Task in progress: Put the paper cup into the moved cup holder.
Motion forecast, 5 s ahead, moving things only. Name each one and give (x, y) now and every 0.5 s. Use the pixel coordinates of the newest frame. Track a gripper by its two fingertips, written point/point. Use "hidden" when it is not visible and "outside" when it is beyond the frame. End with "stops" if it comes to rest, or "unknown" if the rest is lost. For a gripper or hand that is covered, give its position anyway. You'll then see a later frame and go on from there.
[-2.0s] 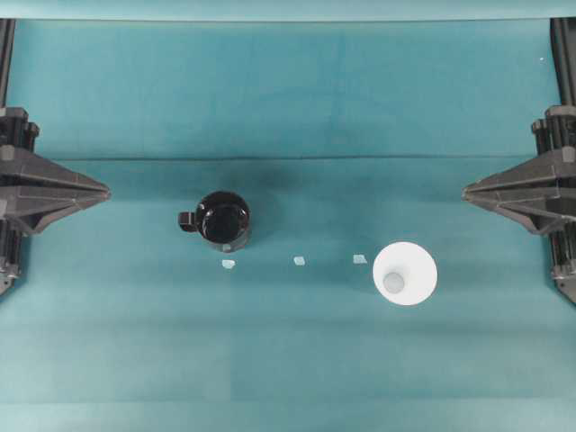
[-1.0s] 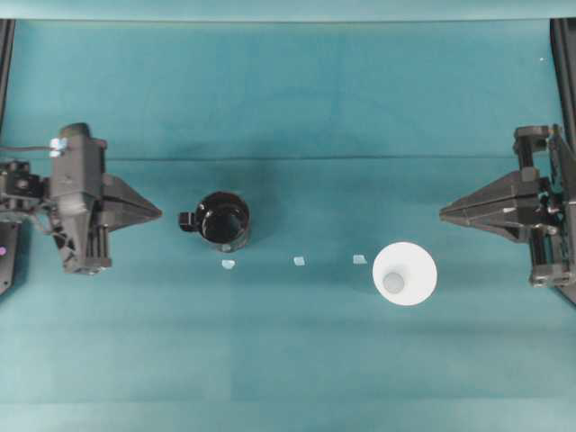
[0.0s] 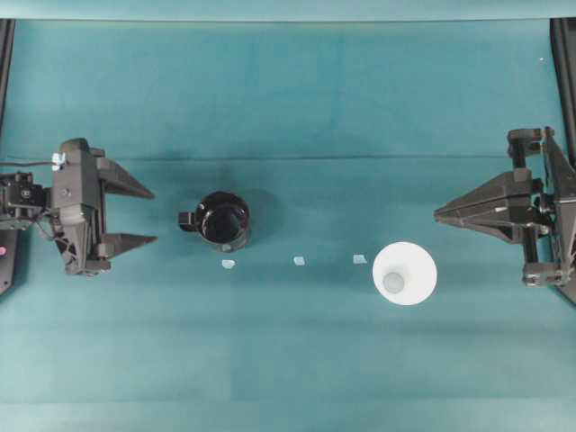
black cup holder with handle: (221, 220) (221, 220) (221, 220) (222, 220) (223, 220) (225, 218) (267, 223) (287, 231) (292, 240) (296, 249) (296, 250)
robot's left gripper: (153, 191)/(156, 242) (174, 190)/(177, 241) (191, 186)/(193, 237) (191, 189)/(193, 236) (196, 194)/(197, 229) (197, 205)/(197, 218) (236, 191)/(237, 205) (273, 233)/(272, 247) (271, 235)/(270, 249) (270, 237)/(269, 250) (273, 230)/(271, 256)

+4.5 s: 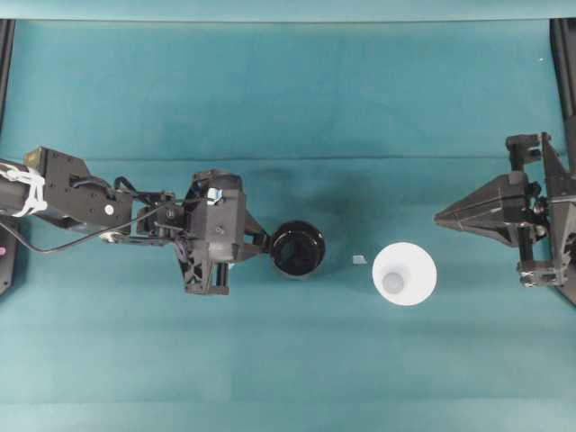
white paper cup: (404, 274) (404, 274) (404, 274) (404, 274) (404, 274) (403, 273) (399, 268) (382, 252) (358, 237) (335, 234) (312, 231)
robot's left gripper: (270, 237)/(269, 250) (273, 229)/(271, 256) (274, 217)/(271, 268) (245, 209)/(241, 262) (225, 210)/(222, 264) (215, 211)/(212, 264) stops
robot's right gripper: (443, 218)/(443, 217) (443, 218)/(443, 217) (443, 220)/(443, 219) (433, 238)/(437, 225) (413, 265)/(434, 223) (404, 273)/(425, 234) (405, 251)/(405, 250) (390, 234)/(390, 234) (360, 210)/(361, 210) (324, 202)/(324, 201) (309, 210)/(309, 209)

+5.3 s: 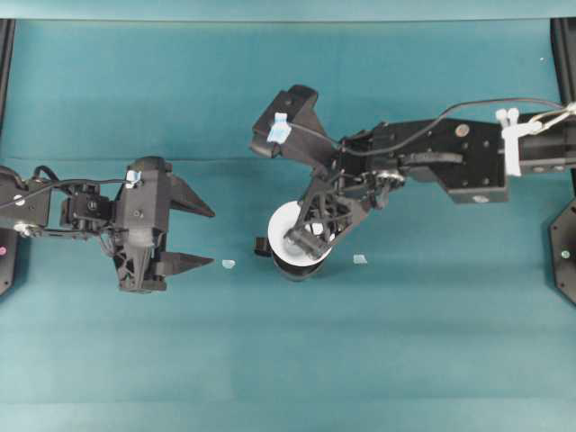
white paper cup: (301, 234) (299, 241) (300, 247) stops
robot's right gripper: (308, 214)/(309, 214) (307, 222)/(307, 221) (307, 228)/(309, 225) (295, 247)/(321, 207) (293, 245)/(319, 205) (299, 240)/(324, 200) (316, 231)/(339, 188) stops

